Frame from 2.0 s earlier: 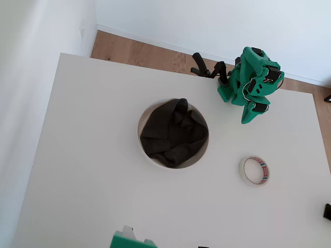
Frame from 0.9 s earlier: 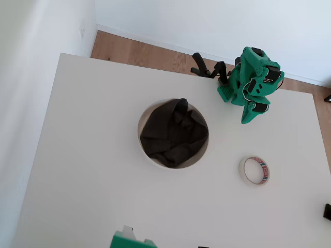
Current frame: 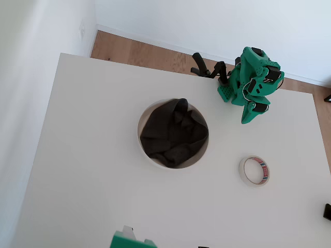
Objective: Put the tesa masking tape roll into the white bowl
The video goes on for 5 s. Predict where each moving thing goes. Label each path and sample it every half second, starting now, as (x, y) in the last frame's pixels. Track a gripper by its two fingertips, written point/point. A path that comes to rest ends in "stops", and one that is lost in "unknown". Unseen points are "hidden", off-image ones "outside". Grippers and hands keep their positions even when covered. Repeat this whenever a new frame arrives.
white masking tape roll: (254, 171) (254, 171) (254, 171) (254, 171) (254, 171) (258, 170) (261, 168) (264, 167) (277, 155) (290, 143) (210, 130)
gripper: (242, 124)/(242, 124) (245, 125)/(245, 125) (247, 132)/(247, 132) (247, 150)/(247, 151) (251, 154)/(254, 164) (251, 156)/(254, 167) (255, 155)/(258, 165) (258, 154)/(259, 156) (268, 154)/(269, 155) (276, 135)/(277, 136) (209, 127)/(209, 127)

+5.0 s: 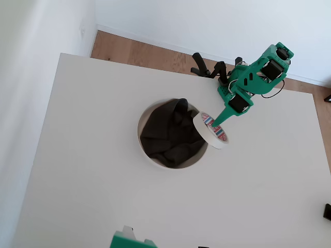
white masking tape roll: (210, 130) (163, 134) (159, 134) (155, 133) (158, 138) (157, 142) stops
gripper: (209, 127)/(209, 127) (172, 130)/(170, 131) (165, 128)/(164, 129) (166, 129)/(163, 130) (168, 133)/(167, 133) (168, 133)/(168, 133) (169, 134)/(169, 134) (215, 145)/(215, 145) (281, 129)/(281, 129) (259, 122)/(259, 122) (247, 125)/(247, 125)

